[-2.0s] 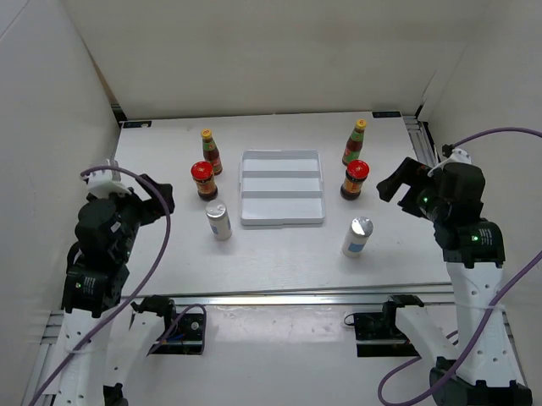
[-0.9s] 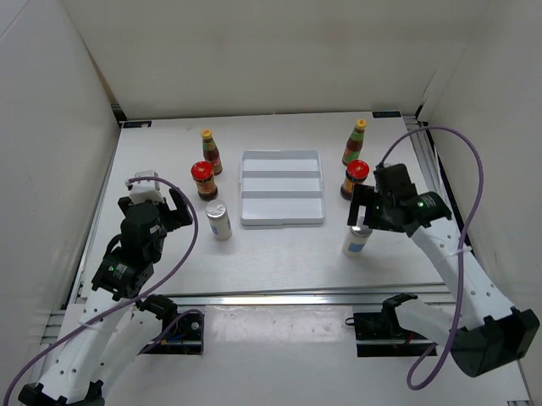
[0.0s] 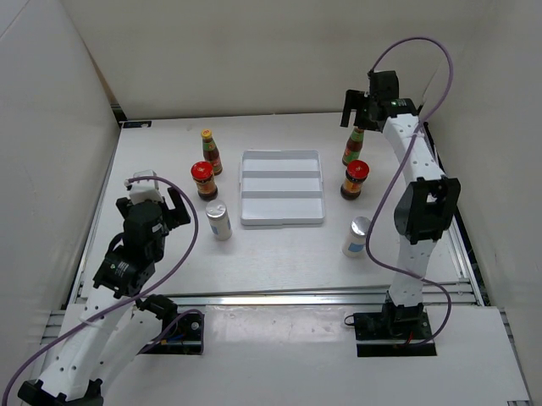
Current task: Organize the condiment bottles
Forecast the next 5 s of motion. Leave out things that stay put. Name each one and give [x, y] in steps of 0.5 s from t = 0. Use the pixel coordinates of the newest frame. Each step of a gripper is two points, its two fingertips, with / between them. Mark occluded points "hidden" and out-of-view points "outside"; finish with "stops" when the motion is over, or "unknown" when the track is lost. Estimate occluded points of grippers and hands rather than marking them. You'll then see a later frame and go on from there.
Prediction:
yellow-capped sauce bottle: [354, 145] [354, 145] [354, 145] [354, 145] [353, 142] [338, 135] [310, 138] [310, 147] [311, 153] stops
robot's left gripper: [148, 206]/[180, 200] [148, 206]/[180, 200] [147, 207]/[179, 200] [146, 207]/[179, 200] [147, 207]/[179, 200] [147, 207]/[179, 200] [147, 207]/[179, 200] [147, 207]/[179, 200] [147, 207]/[179, 200] [147, 207]/[179, 201] [153, 182]/[186, 175]
robot's right gripper: [344, 124]/[372, 127] [345, 125]/[372, 128] [347, 131]/[367, 133] [353, 133]/[364, 134] [355, 131]/[366, 132] [336, 118]/[347, 118] [304, 124]/[315, 123] [306, 133]/[318, 132] [307, 143]/[320, 142] [302, 131]/[329, 128] [347, 112]/[383, 114]

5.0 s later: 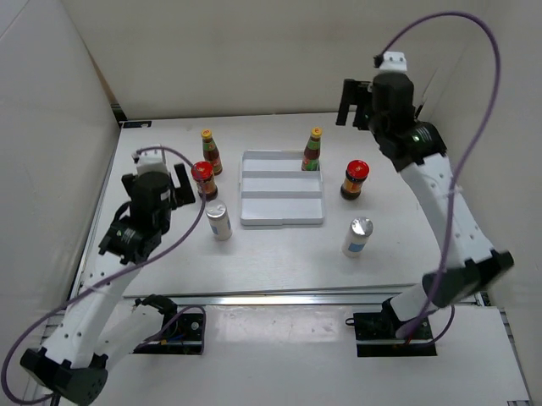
yellow-capped sauce bottle: [212, 154] [212, 154] [212, 154] [211, 154] [211, 153] [215, 140] [232, 128] [249, 143] [258, 149] stops
robot's left gripper: [152, 189]/[185, 182] [176, 129]/[205, 123] [191, 125]/[217, 124] [194, 137]/[219, 136] [201, 139]/[213, 138] [199, 124]/[211, 123] [235, 108]/[248, 107] [249, 121]/[261, 122] [250, 134]/[263, 135] [247, 133]/[263, 134] [239, 132]/[264, 133]
robot's right gripper: [343, 109]/[379, 111] [358, 160]/[393, 163] [353, 175]/[387, 176] [357, 183]/[391, 183] [357, 189]/[391, 187] [359, 191]/[394, 188] [363, 188]/[399, 186] [364, 189]/[401, 187] [366, 191]/[403, 189] stops

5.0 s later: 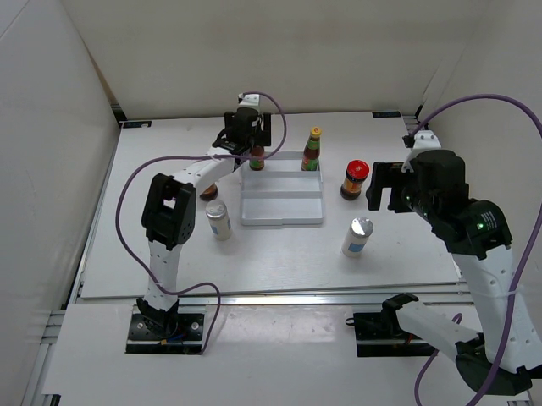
red-lidded sauce jar: [354, 180] [354, 180] [354, 180] [354, 180] [355, 180] [356, 179] [344, 171] [318, 167] [315, 169] stops
robot's left gripper: [239, 133]/[264, 134] [218, 84]/[250, 84] [167, 160]/[200, 160] [150, 176]/[184, 172] stops
robot's right gripper: [369, 192]/[405, 190] [362, 190]/[397, 192] [357, 167]/[387, 171] [345, 170]/[373, 174] [343, 178]/[371, 180] [348, 179]/[369, 181] [332, 157]/[355, 156] [310, 165]/[332, 162] [307, 168]/[328, 165] [304, 170]/[325, 168] [303, 169]/[323, 167]

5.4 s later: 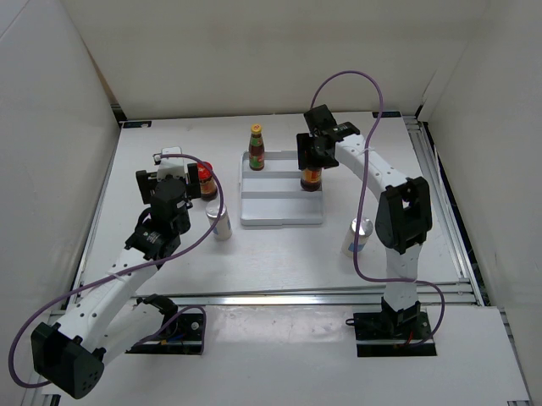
robot's right gripper: [303, 168]/[324, 167] [303, 167]/[323, 166] [302, 166]/[322, 165] [302, 169]/[323, 168] [301, 173]/[322, 170] [302, 170]/[323, 167] [301, 171]/[322, 168] [302, 178]/[323, 176] [301, 176]/[322, 174] [299, 157]/[328, 157] [337, 142]/[372, 146]

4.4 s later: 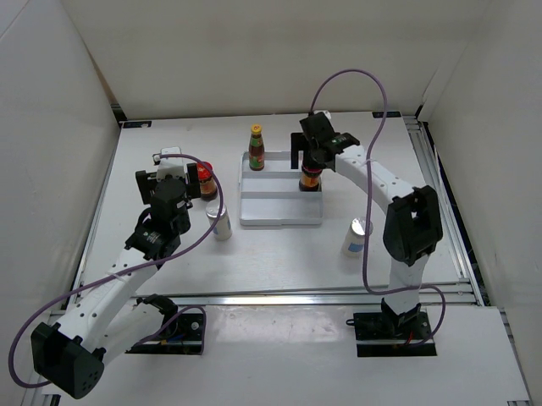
red-lidded sauce jar: [204, 181] [204, 181] [204, 181] [204, 181] [203, 181] [211, 160] [237, 155] [252, 167] [255, 173] stops
robot's left gripper: [152, 179]/[185, 174] [158, 178]/[190, 174] [181, 163]/[208, 158] [189, 171]/[214, 168] [192, 172]/[213, 170] [198, 145]/[220, 146] [227, 135]/[247, 138] [247, 154]/[266, 159] [248, 160]/[267, 166] [248, 161]/[268, 167] [244, 129]/[271, 136]
robot's right gripper: [298, 164]/[326, 163] [327, 134]/[361, 137] [350, 171]/[385, 172] [349, 177]/[383, 178] [349, 181]/[384, 182] [350, 182]/[385, 182] [354, 185]/[389, 186] [354, 185]/[390, 186] [355, 185]/[390, 186] [355, 186]/[390, 186] [353, 188]/[388, 190]

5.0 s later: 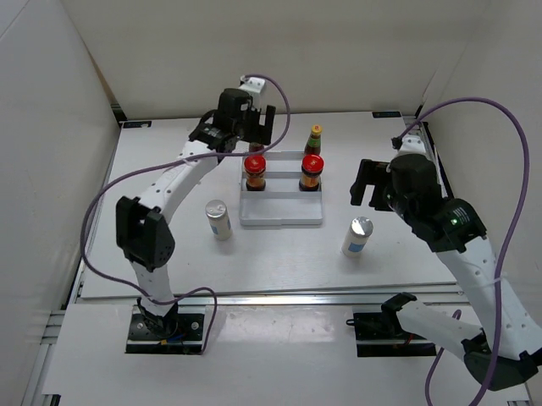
white shaker with silver lid: [357, 237] [357, 237] [357, 237] [354, 236] [344, 210] [321, 200] [313, 201] stops
robot's left gripper: [243, 125]/[270, 132] [164, 164]/[196, 162] [149, 190]/[180, 182] [148, 193]/[179, 184] [152, 194]/[183, 187] [152, 195]/[183, 187] [151, 195]/[182, 186] [154, 194]/[184, 186] [158, 194]/[189, 188] [196, 193]/[224, 197] [205, 203]/[232, 208]
robot's right gripper: [352, 188]/[387, 191] [346, 207]/[379, 212] [341, 227]/[373, 232] [343, 232]/[364, 236] [332, 200]/[353, 203] [310, 197]/[331, 197] [304, 201]/[323, 200] [299, 198]/[328, 197] [302, 181]/[333, 180] [315, 175]/[348, 175] [315, 177]/[348, 176]

